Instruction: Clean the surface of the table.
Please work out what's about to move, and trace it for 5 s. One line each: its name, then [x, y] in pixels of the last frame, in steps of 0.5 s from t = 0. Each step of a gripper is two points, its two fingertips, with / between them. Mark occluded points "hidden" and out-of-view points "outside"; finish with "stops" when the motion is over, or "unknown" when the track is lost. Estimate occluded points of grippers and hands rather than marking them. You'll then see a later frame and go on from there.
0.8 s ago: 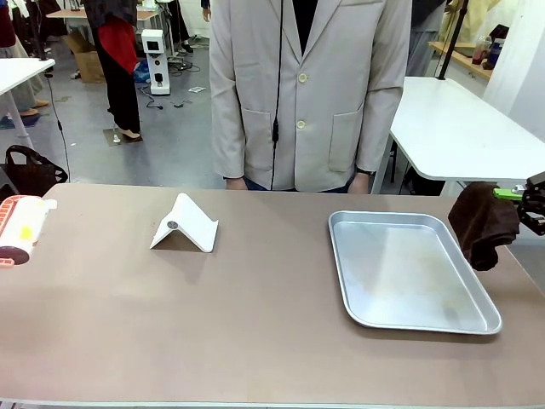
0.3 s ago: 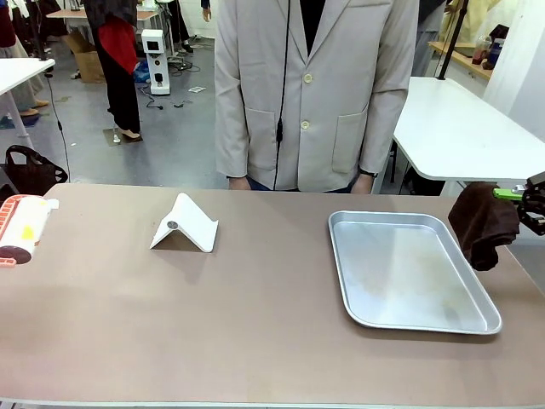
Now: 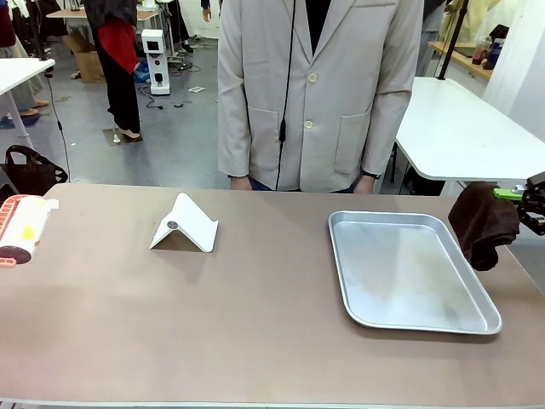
lint roller with black handle: [4, 227] [4, 227] [56, 180] [118, 178] [166, 180] [185, 193] [188, 201] [185, 198] [185, 206] [188, 212] [190, 214]
dark brown cloth: [483, 223] [483, 223] [413, 188] [346, 200] [297, 218] [287, 237] [287, 239] [290, 238] [290, 240] stops
robot's left gripper: outside outside outside/[1, 179] [82, 153]/[80, 162] [149, 163]/[144, 168] [170, 183]/[164, 188] [172, 186]/[166, 191] [171, 184]/[164, 188] [173, 191]/[167, 195] [174, 197]/[167, 201] [177, 198]/[170, 202]
robot's right gripper: [492, 199]/[494, 195] [491, 198]/[492, 194] [420, 166]/[421, 161] [339, 164]/[338, 160] [288, 200]/[286, 196] [281, 218]/[280, 215] [284, 220]/[282, 217] [287, 218]/[285, 215] [289, 222]/[287, 219] stops

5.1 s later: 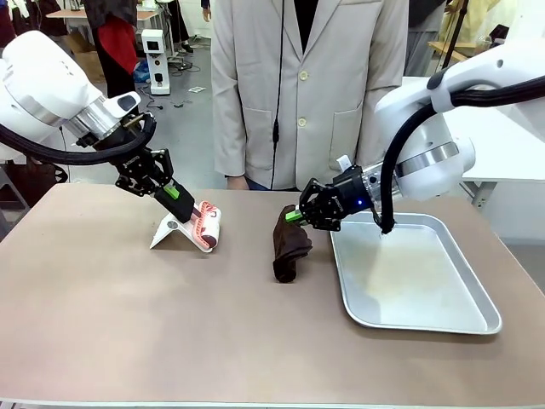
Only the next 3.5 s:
dark brown cloth: [290, 243] [293, 251] [306, 256] stops
robot's left gripper: [180, 195]/[165, 203] [180, 198]/[160, 208] [178, 184]/[148, 201] [141, 169]/[110, 189] [85, 178]/[68, 211] [59, 176]/[63, 215] stops
robot's right gripper: [294, 229]/[284, 213] [298, 236]/[286, 219] [327, 240]/[300, 219] [353, 228]/[327, 204] [383, 222]/[372, 184] [432, 223]/[441, 175] stops

